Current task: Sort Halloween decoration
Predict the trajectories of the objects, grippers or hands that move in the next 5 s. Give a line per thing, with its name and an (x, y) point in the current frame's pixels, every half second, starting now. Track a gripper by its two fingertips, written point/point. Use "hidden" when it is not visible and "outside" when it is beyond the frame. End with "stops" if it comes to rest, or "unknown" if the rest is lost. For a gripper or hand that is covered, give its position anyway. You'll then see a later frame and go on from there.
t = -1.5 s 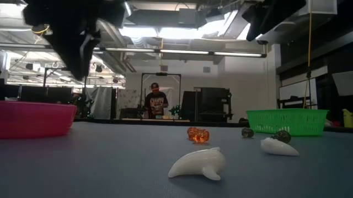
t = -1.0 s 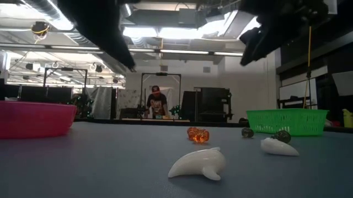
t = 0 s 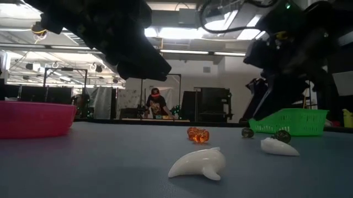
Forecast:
dark translucent skull bead: (248, 133) (248, 133) (248, 133) (247, 133) (246, 133) (246, 133) (240, 130) (217, 104) (189, 67) (187, 61) (186, 55)
robot's left gripper: (168, 79)/(170, 70) (168, 79)/(170, 70) (168, 79)/(170, 70) (168, 79)/(170, 70) (167, 79)/(169, 69) (167, 80)/(169, 70) (168, 79)/(169, 70) (179, 61)/(179, 53) (184, 48)/(179, 54) (184, 48)/(179, 55) (188, 42)/(185, 48)
robot's right gripper: (254, 118)/(245, 118) (248, 132)/(241, 130) (249, 133)/(241, 130) (251, 137)/(243, 134) (250, 141)/(243, 138) (248, 140)/(244, 139) (242, 134)/(238, 133) (219, 109)/(216, 110) (189, 68)/(189, 71) (185, 53)/(186, 60) (185, 53)/(185, 60)

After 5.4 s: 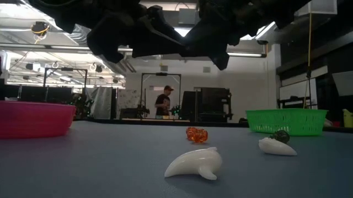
dark translucent skull bead: (185, 52) hidden hidden hidden hidden hidden (144, 129) (84, 127) (71, 126) stops
orange translucent pumpkin bead: (194, 134) (194, 134) (194, 134) (194, 134) (194, 134) (194, 134) (216, 134) (244, 136) (250, 137) stops
robot's left gripper: (189, 41)/(185, 48) (189, 43)/(186, 48) (189, 43)/(186, 48) (188, 43)/(186, 47) (188, 44)/(186, 47) (188, 44)/(186, 47) (188, 44)/(186, 47) (185, 51)/(185, 52) (168, 71)/(169, 70) (123, 81)/(124, 78) (80, 109)/(83, 109)
robot's right gripper: (180, 45)/(181, 53) (179, 42)/(180, 50) (179, 43)/(180, 51) (179, 43)/(180, 51) (179, 43)/(180, 51) (179, 43)/(180, 51) (178, 39)/(180, 53) (179, 38)/(181, 55) (187, 46)/(187, 61) (200, 66)/(197, 76) (202, 72)/(199, 79)

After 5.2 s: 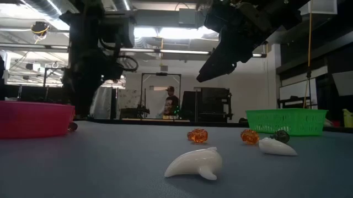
robot's left gripper: (80, 116)/(84, 116) (66, 121)/(69, 121) (81, 121)/(85, 121) (77, 126)/(79, 126) (70, 127)/(71, 129) (72, 127)/(69, 129) (76, 128)/(69, 129) (72, 131)/(66, 133) (70, 132)/(67, 132) (70, 132)/(68, 132) (77, 129)/(75, 129)

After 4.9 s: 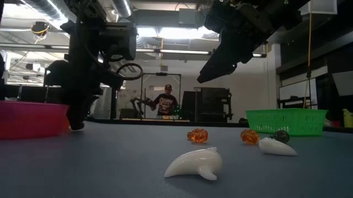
robot's left gripper: (78, 129)/(75, 129) (75, 128)/(72, 129) (82, 113)/(79, 113) (61, 96)/(57, 97) (52, 97)/(46, 99) (50, 98)/(41, 102) (81, 93)/(76, 97) (150, 83)/(147, 85) (152, 81)/(151, 82) (153, 81)/(152, 81) (157, 79)/(157, 78)
robot's right gripper: (201, 75)/(199, 81) (201, 75)/(199, 81) (201, 74)/(199, 81) (201, 75)/(199, 81) (201, 74)/(199, 81) (201, 74)/(199, 81) (207, 68)/(204, 80) (245, 60)/(236, 77) (287, 128)/(267, 127) (276, 137)/(259, 132) (271, 129)/(253, 125)

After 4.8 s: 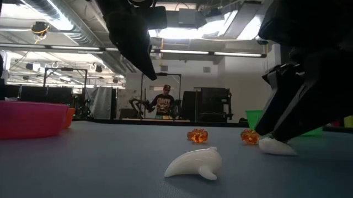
robot's left gripper: (156, 79)/(155, 79) (158, 78)/(158, 78) (158, 78)/(159, 77) (158, 78)/(158, 77) (158, 78)/(158, 77) (158, 78)/(158, 77) (158, 78)/(158, 77) (159, 78)/(159, 77) (160, 77)/(160, 76) (162, 76)/(163, 75) (174, 67)/(177, 64)
robot's right gripper: (275, 135)/(259, 131) (275, 136)/(255, 131) (278, 159)/(256, 148) (279, 160)/(257, 149) (278, 160)/(259, 151) (271, 156)/(263, 152) (273, 154)/(264, 150) (283, 112)/(274, 113) (279, 66)/(274, 66) (287, 85)/(284, 82) (281, 89)/(279, 87)

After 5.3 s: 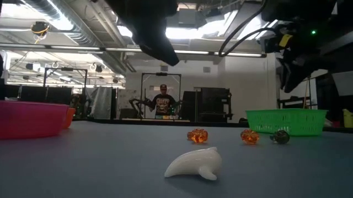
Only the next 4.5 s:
orange translucent pumpkin bead: (198, 136) (198, 136) (198, 136) (197, 136) (196, 136) (194, 136) (192, 135) (192, 135) (191, 134) (189, 133)
robot's left gripper: (176, 66)/(178, 62) (202, 49)/(203, 39) (212, 109)/(210, 109) (206, 140)/(201, 145) (202, 143)/(198, 148) (201, 144)/(198, 147) (200, 145)/(198, 147) (200, 145)/(198, 147) (200, 145)/(199, 146) (200, 135)/(199, 136)
robot's right gripper: (286, 92)/(283, 90) (287, 94)/(281, 88) (278, 93)/(273, 87) stops

